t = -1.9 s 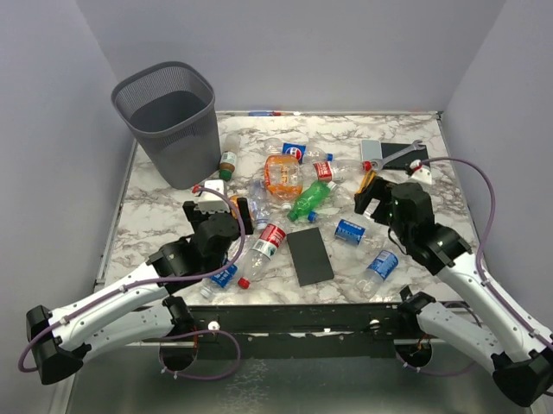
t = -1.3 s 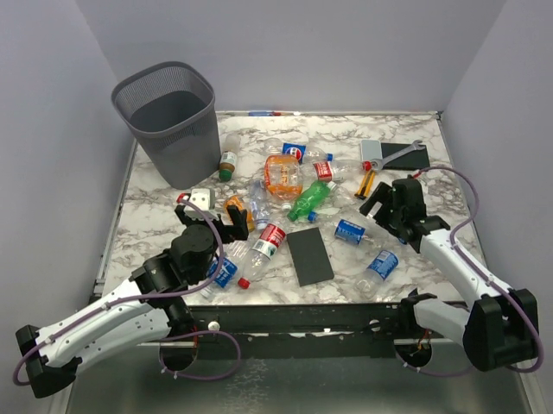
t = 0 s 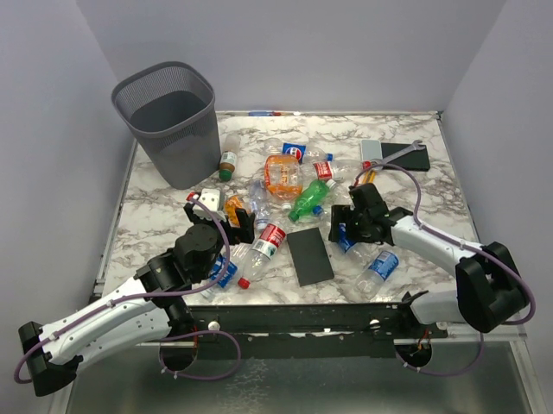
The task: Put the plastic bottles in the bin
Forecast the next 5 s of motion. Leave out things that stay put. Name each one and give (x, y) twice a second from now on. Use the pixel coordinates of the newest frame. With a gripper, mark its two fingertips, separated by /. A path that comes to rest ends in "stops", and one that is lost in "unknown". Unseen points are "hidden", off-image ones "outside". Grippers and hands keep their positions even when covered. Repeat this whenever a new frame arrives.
blue-label water bottle: (347, 238) (344, 226) (343, 198) (339, 178) (333, 170) (328, 170) (321, 173) (306, 168) (261, 138) (204, 97) (139, 44)
robot's left gripper: (220, 209)/(253, 214) (220, 209)/(253, 214) (226, 209)/(255, 212) (283, 205)/(302, 218) (313, 202)/(328, 219) (319, 201)/(335, 217) (323, 203)/(335, 214) (316, 199)/(325, 209) (267, 160)/(284, 167) (208, 123)/(232, 122) (151, 81)/(172, 74)
robot's right gripper: (331, 237)/(357, 238) (336, 235)/(353, 235) (335, 198)/(347, 198) (329, 186)/(333, 185) (332, 181)/(331, 177) (324, 184)/(322, 180) (318, 188)/(315, 184) (322, 188)/(326, 179) (353, 193)/(369, 181) (347, 201)/(366, 194) (340, 211)/(360, 209)

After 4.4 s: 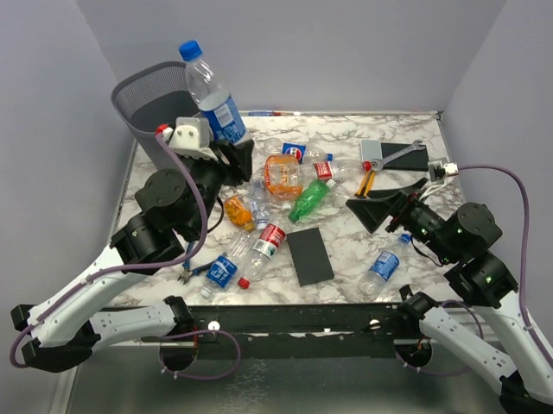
blue-label water bottle: (220, 110) (138, 42) (143, 54) (147, 67) hidden hidden (183, 143) stops
clear unlabelled bottle: (353, 204) (353, 204) (353, 204) (353, 204) (353, 204) (353, 204) (353, 204) (353, 202) (354, 203) (350, 198) (346, 192)
robot's left gripper: (227, 138)/(249, 140) (150, 81)/(173, 74) (145, 93)/(164, 86) (146, 96)/(178, 85) (196, 91)/(238, 87) (241, 211)/(271, 217) (232, 207)/(261, 213) (238, 210)/(266, 218) (239, 210)/(268, 219) (240, 211)/(268, 219) (242, 206)/(269, 211)
robot's right gripper: (347, 200)/(366, 192) (339, 211)/(359, 208) (348, 214)/(368, 212) (343, 212)/(366, 210) (349, 208)/(373, 207) (349, 226)/(376, 237) (343, 205)/(374, 210) (345, 209)/(375, 209) (343, 215)/(371, 216) (344, 219)/(365, 220) (348, 200)/(364, 200)

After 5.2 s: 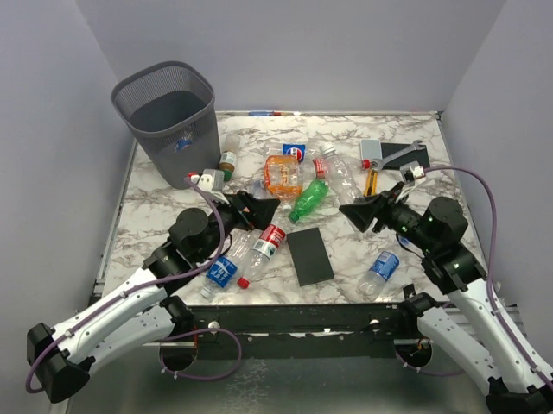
clear unlabelled bottle: (345, 190) (329, 196) (329, 204) (323, 194) (285, 134) hidden hidden hidden hidden (190, 130) (189, 131)
robot's left gripper: (255, 195)/(279, 199) (299, 166)/(317, 173) (317, 163)/(326, 167) (322, 163)/(326, 166) (260, 91)/(271, 94) (171, 41)/(186, 39) (142, 56)/(154, 50) (146, 76)/(156, 71) (150, 95)/(176, 83) (173, 79)/(207, 69) (253, 210)/(280, 219)
robot's right gripper: (342, 205)/(354, 199) (334, 219)/(338, 208) (333, 225)/(336, 213) (330, 227)/(335, 208) (356, 208)/(368, 185) (348, 213)/(365, 205) (348, 222)/(366, 215) (343, 225)/(360, 220) (345, 227)/(364, 222) (351, 211)/(375, 210) (362, 214)/(388, 228)

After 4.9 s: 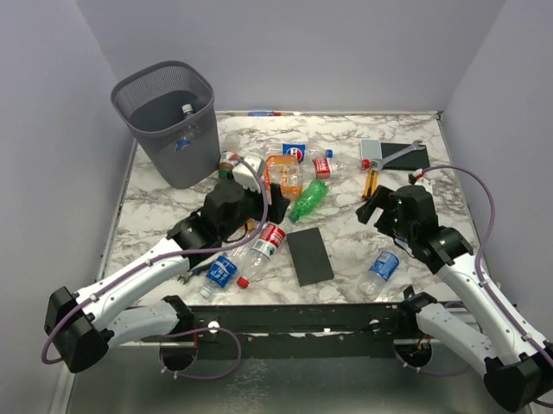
blue-label water bottle: (383, 267) (383, 267) (381, 267) (380, 267) (358, 241) (332, 209) (321, 217) (311, 209) (300, 190) (288, 171) (247, 134)
robot's left gripper: (261, 189)/(288, 198) (228, 209)/(256, 214) (225, 212)/(254, 215) (226, 213)/(255, 217) (226, 213)/(254, 217) (264, 186)/(287, 192) (303, 176)/(320, 188) (312, 167)/(324, 177) (316, 171)/(320, 175) (277, 135)/(286, 139) (185, 45)/(201, 43)
robot's right gripper: (359, 211)/(385, 223) (375, 232)/(400, 254) (381, 255)/(404, 280) (366, 258)/(386, 278) (358, 237)/(369, 245) (320, 221)/(328, 214) (308, 232)/(312, 220) (305, 239)/(307, 226) (303, 246)/(309, 221) (320, 226)/(329, 202) (342, 218)/(363, 213)

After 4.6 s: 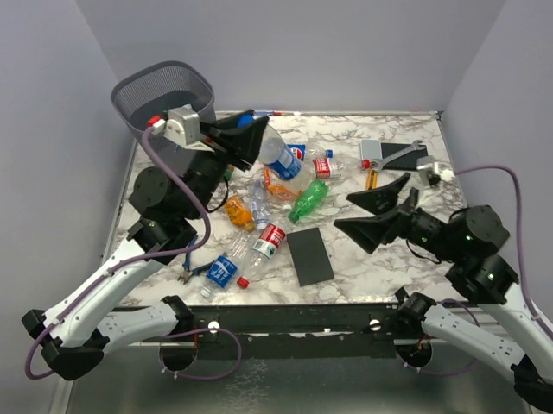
blue-label water bottle: (278, 155) (239, 128) (200, 101) hidden hidden hidden hidden (168, 141) (166, 139) (171, 140) (171, 140)
robot's left gripper: (255, 110)/(265, 114) (180, 38)/(196, 35) (126, 20)/(139, 12) (135, 72)/(145, 65) (146, 87)/(156, 82) (144, 103)/(162, 94) (139, 64)/(173, 43) (184, 102)/(224, 95) (136, 99)/(177, 84) (125, 102)/(156, 85) (144, 117)/(166, 107)
robot's right gripper: (335, 218)/(346, 195) (338, 229)/(359, 227) (340, 245)/(359, 247) (341, 251)/(360, 255) (341, 251)/(360, 257) (340, 253)/(360, 259) (341, 251)/(361, 257) (340, 239)/(363, 244) (334, 229)/(358, 234) (336, 230)/(359, 233) (331, 234)/(355, 235)

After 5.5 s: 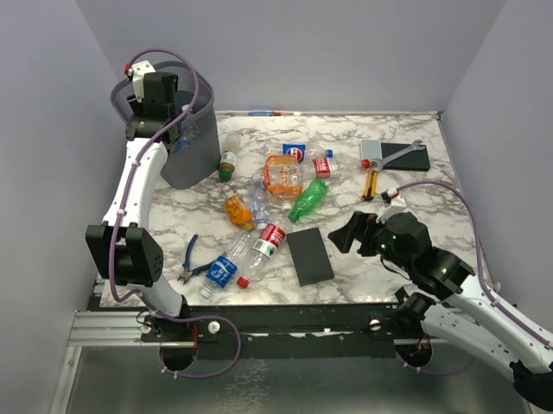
red-label bottle with red cap: (333, 167) (333, 167) (333, 167) (333, 167) (333, 167) (333, 167) (334, 170) (347, 166) (364, 155) (356, 227) (355, 230)
green bottle: (309, 200) (309, 200) (309, 200) (309, 200) (309, 200) (309, 200) (310, 201) (315, 209) (317, 214) stops
robot's left gripper: (148, 122)/(159, 118) (154, 107)/(154, 107) (158, 99)/(191, 87) (230, 141)/(266, 141) (221, 213)/(249, 212) (216, 213)/(240, 212) (216, 214)/(240, 213) (215, 214)/(239, 213) (214, 211)/(239, 207) (292, 165)/(310, 171) (334, 173)/(344, 184)
robot's right gripper: (330, 234)/(355, 235) (330, 234)/(354, 235) (331, 232)/(358, 233) (339, 202)/(366, 213) (337, 178)/(354, 200) (331, 158)/(343, 181) (331, 162)/(340, 181) (340, 159)/(348, 173) (354, 150)/(366, 153) (347, 229)/(351, 218) (346, 231)/(349, 220)

